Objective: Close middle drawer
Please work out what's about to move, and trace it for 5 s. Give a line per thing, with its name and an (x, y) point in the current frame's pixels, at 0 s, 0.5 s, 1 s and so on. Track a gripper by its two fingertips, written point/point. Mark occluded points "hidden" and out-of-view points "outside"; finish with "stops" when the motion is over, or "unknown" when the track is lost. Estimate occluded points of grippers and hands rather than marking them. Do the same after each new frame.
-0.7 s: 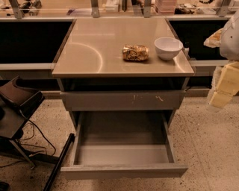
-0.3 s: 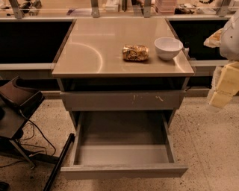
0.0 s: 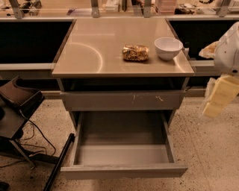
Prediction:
robot gripper: (199, 54)/(204, 119) (175, 88)/(176, 146) (164, 106)/(163, 161) (160, 117)/(157, 169) (154, 135)/(150, 182) (150, 152)/(146, 190) (150, 162)/(146, 190) (156, 168)/(151, 190) stops

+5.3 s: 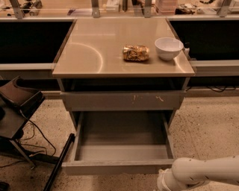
grey middle drawer: (124, 141) (124, 138) (123, 133) (123, 126) (123, 123) (123, 122) (122, 119) (122, 117) (122, 116) (122, 115) (122, 112)
robot gripper: (159, 170)/(150, 190) (158, 165)/(148, 190) (155, 157)/(145, 189) (153, 149)/(143, 180) (152, 147)/(142, 178) (153, 142)/(143, 169) (153, 138)/(143, 164) (152, 135)/(143, 161) (152, 134)/(142, 159) (148, 133)/(140, 160) (145, 131)/(139, 156)

